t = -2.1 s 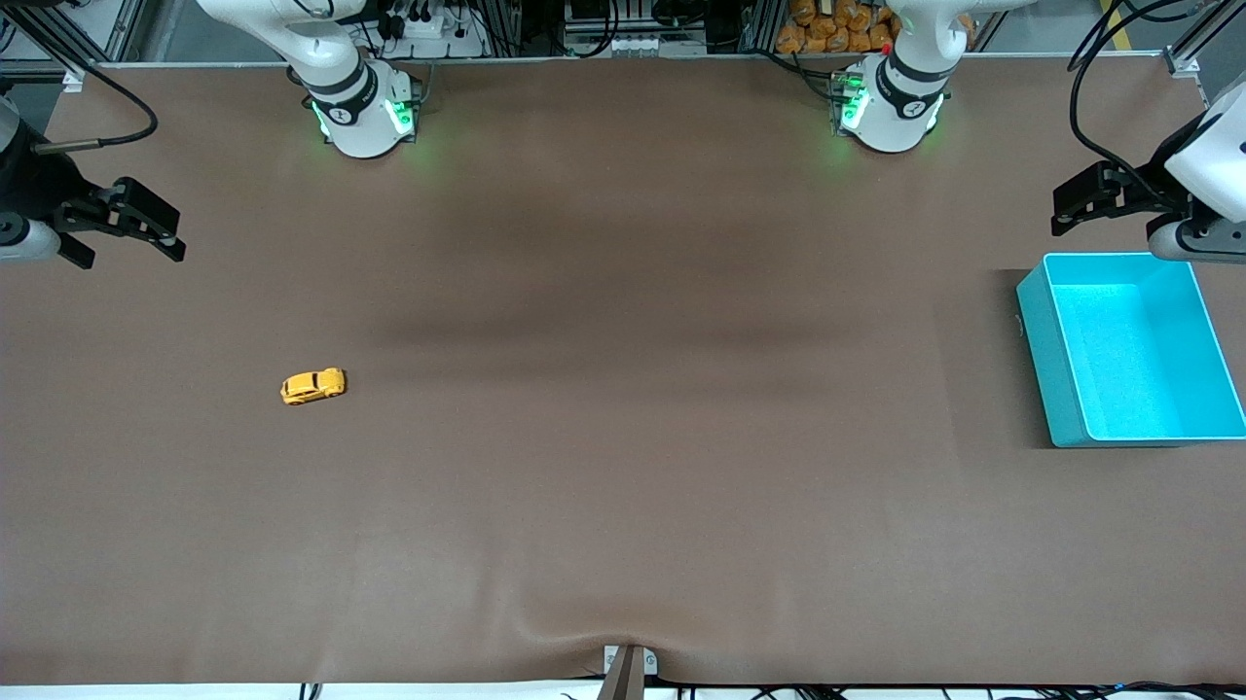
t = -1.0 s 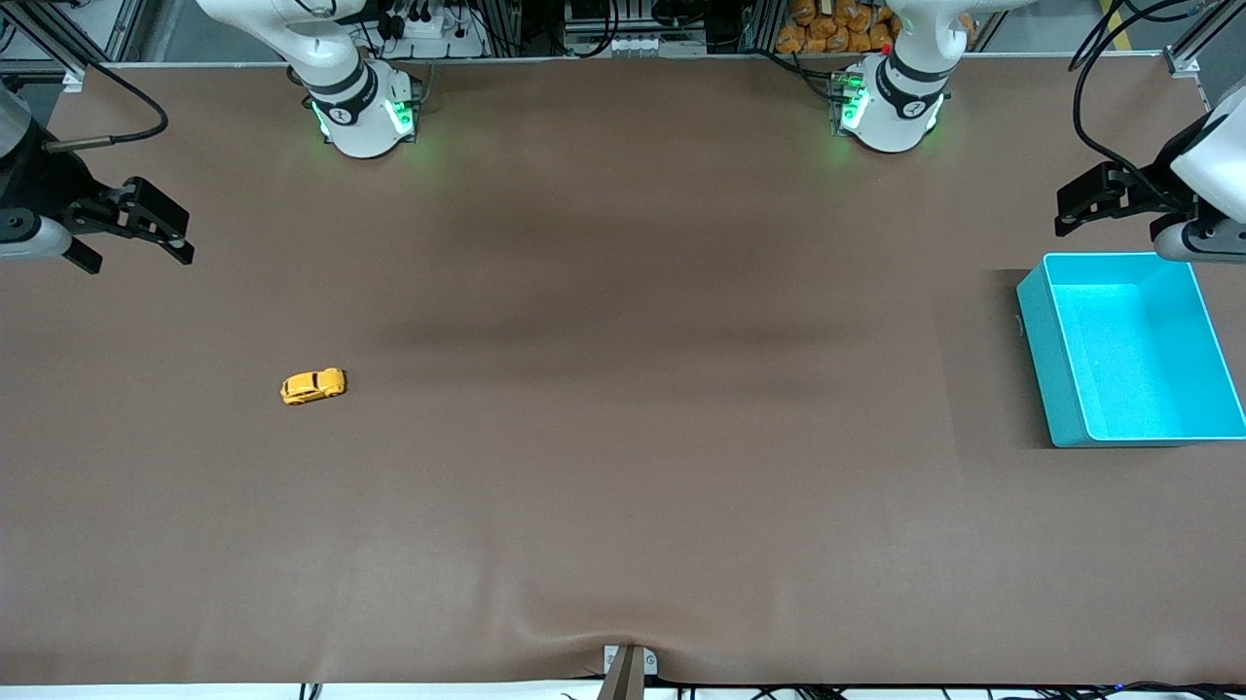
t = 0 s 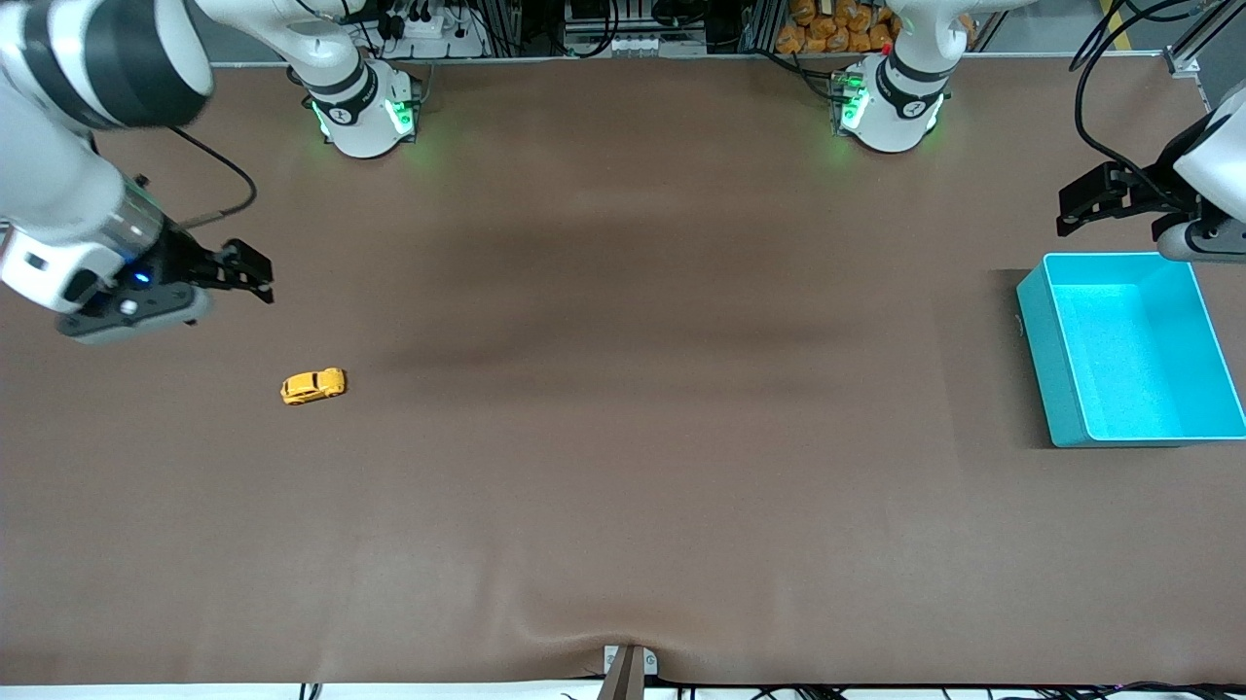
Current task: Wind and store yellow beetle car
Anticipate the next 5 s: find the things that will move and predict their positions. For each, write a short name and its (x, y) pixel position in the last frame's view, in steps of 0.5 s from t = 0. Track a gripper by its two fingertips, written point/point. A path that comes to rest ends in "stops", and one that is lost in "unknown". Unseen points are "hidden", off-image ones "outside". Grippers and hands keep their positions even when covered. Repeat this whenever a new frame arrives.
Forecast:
robot's right gripper: (196, 317)/(267, 297) (230, 356)/(282, 314) (250, 401)/(274, 349) (293, 403)/(301, 358) (314, 401)/(316, 355) (307, 414)/(305, 369) (306, 411)/(304, 371) (315, 402)/(313, 369) (316, 402)/(314, 371) (316, 397)/(314, 374) (310, 394)/(309, 370)

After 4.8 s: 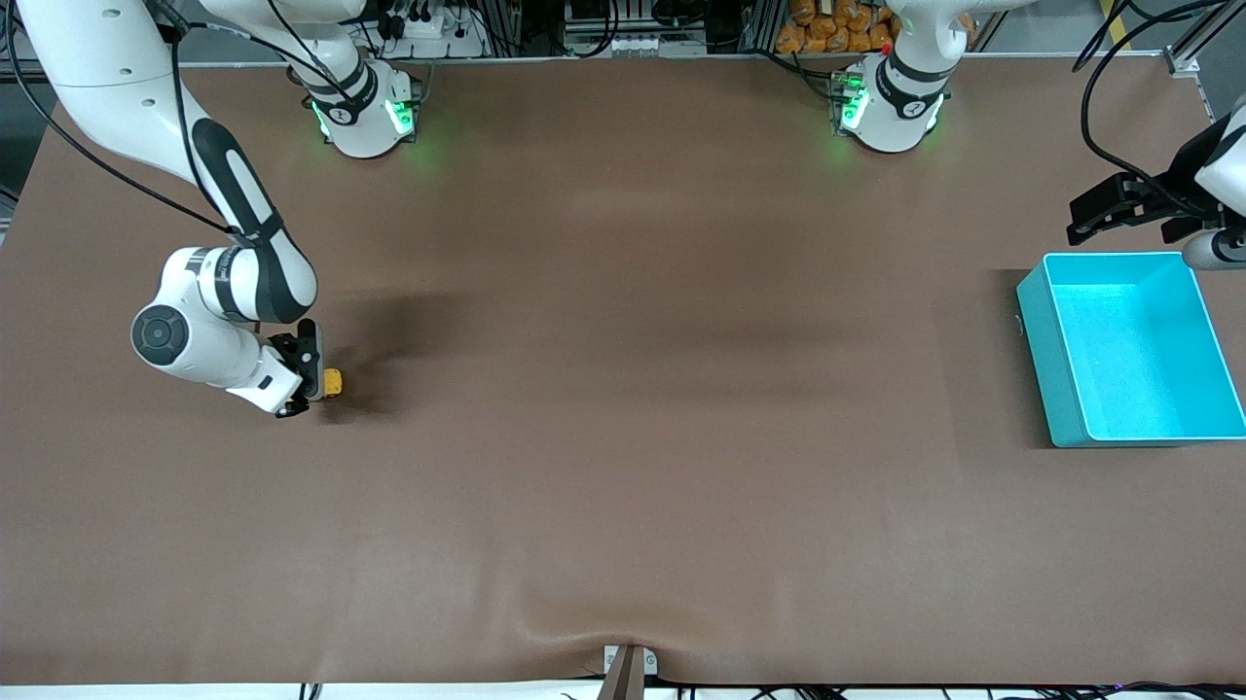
yellow beetle toy car: (311, 385) (306, 380) (306, 379) (308, 379) (307, 379) (297, 379) (281, 378) (265, 377) (250, 375) (235, 375) (221, 374)
robot's right gripper: (314, 396)/(312, 373) (307, 392)/(308, 368) (308, 391)/(308, 368) (311, 391)/(312, 367) (311, 391)/(312, 367) (298, 391)/(301, 368) (284, 390)/(287, 367) (265, 389)/(269, 366) (250, 388)/(254, 365) (237, 388)/(241, 365) (223, 387)/(226, 365)

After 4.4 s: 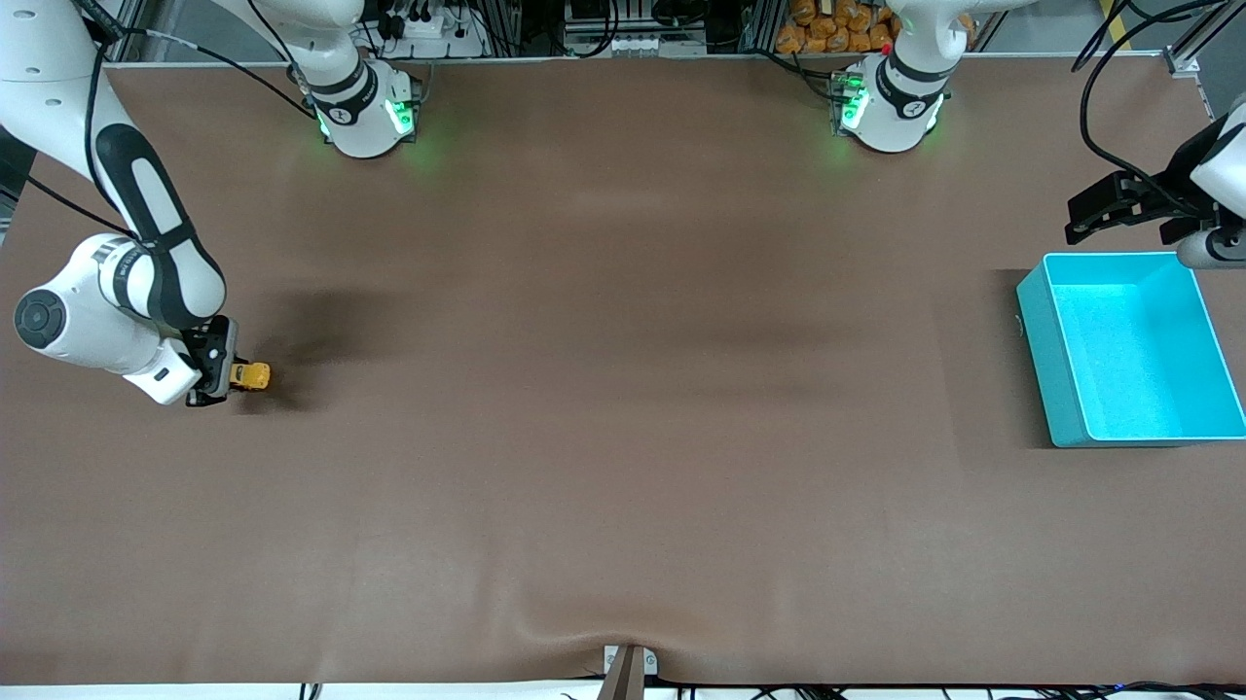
yellow beetle toy car: (237, 375) (224, 375) (210, 374) (202, 374) (218, 374) (277, 372) (518, 357) (777, 336) (980, 303) stops
robot's left gripper: (1073, 236)/(1160, 235) (1073, 236)/(1160, 235) (1073, 236)/(1160, 235) (1074, 237)/(1161, 237) (1074, 237)/(1161, 237) (1074, 237)/(1161, 237) (1073, 238)/(1160, 237) (1072, 238)/(1158, 237) (1068, 241)/(1153, 240) (1040, 255)/(1117, 241) (1010, 310)/(1068, 280)
robot's right gripper: (239, 388)/(242, 365) (225, 387)/(228, 365) (214, 387)/(218, 364) (197, 387)/(200, 364) (198, 389)/(202, 362) (170, 404)/(175, 354) (147, 407)/(154, 355) (145, 409)/(154, 356) (146, 408)/(155, 355) (143, 412)/(155, 359) (119, 431)/(151, 376)

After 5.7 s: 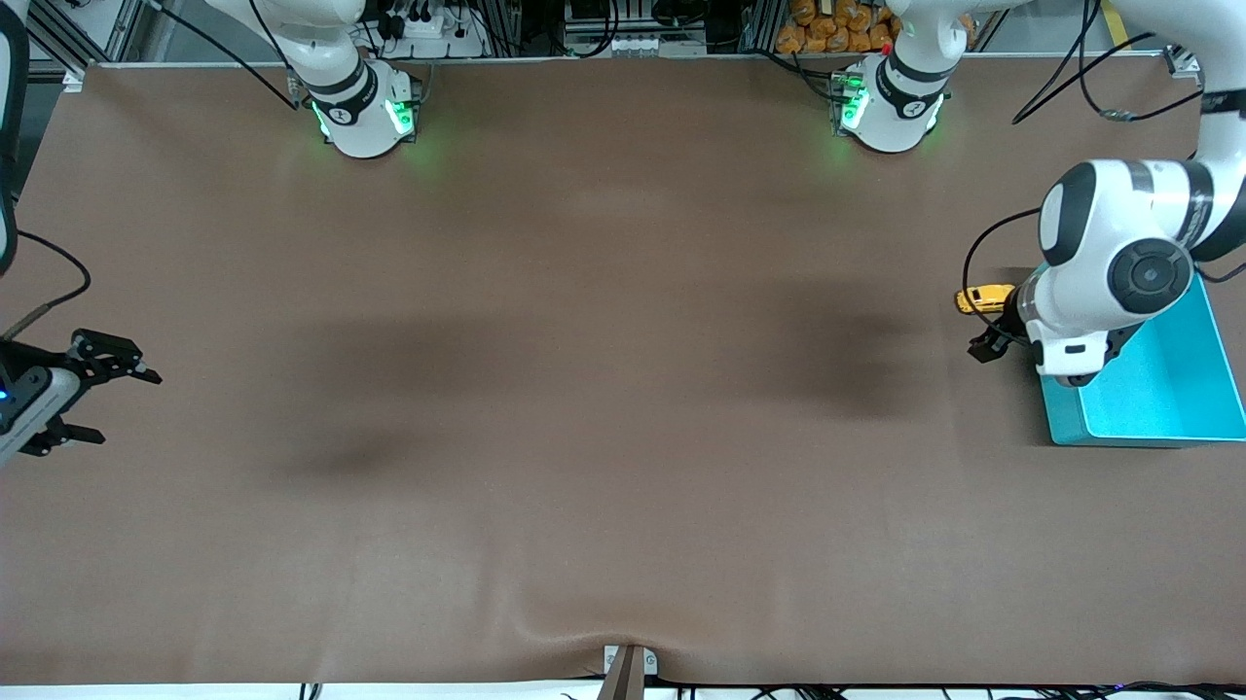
yellow beetle toy car: (987, 299) (987, 299) (987, 299) (987, 299) (987, 299) (987, 299) (987, 300) (984, 301) (984, 301) (1016, 299) (1047, 297)
robot's left gripper: (978, 344)/(1015, 301) (982, 354)/(1007, 309) (974, 346)/(993, 300) (1003, 340)/(1015, 294) (995, 328)/(1007, 282) (986, 322)/(997, 277) (991, 322)/(999, 279) (989, 313)/(994, 287) (989, 315)/(992, 294) (975, 319)/(980, 297) (1019, 314)/(1027, 290)
robot's right gripper: (104, 434)/(156, 379) (114, 381)/(176, 330) (118, 325)/(183, 278) (114, 283)/(184, 253) (109, 250)/(184, 233) (94, 254)/(170, 239) stops

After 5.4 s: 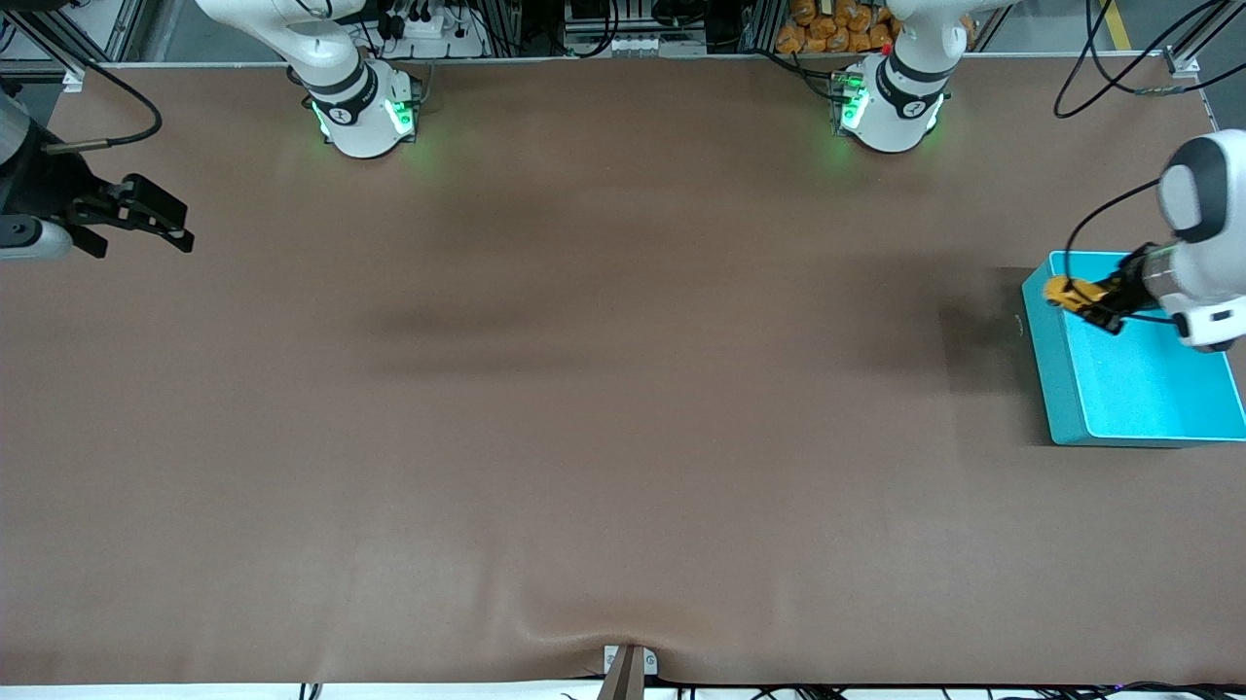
yellow beetle toy car: (1075, 296) (1122, 311) (1140, 330) (1131, 341) (1118, 349) stops
robot's left gripper: (1083, 313)/(1096, 290) (1139, 314)/(1160, 298) (1131, 340)/(1156, 330) (1121, 348)/(1146, 341) (1110, 355)/(1134, 348) (1104, 368)/(1150, 355) (1153, 378)/(1215, 361) (1207, 335)/outside (1173, 285)/outside (1058, 270)/(1149, 272) (1021, 240)/(1108, 245)

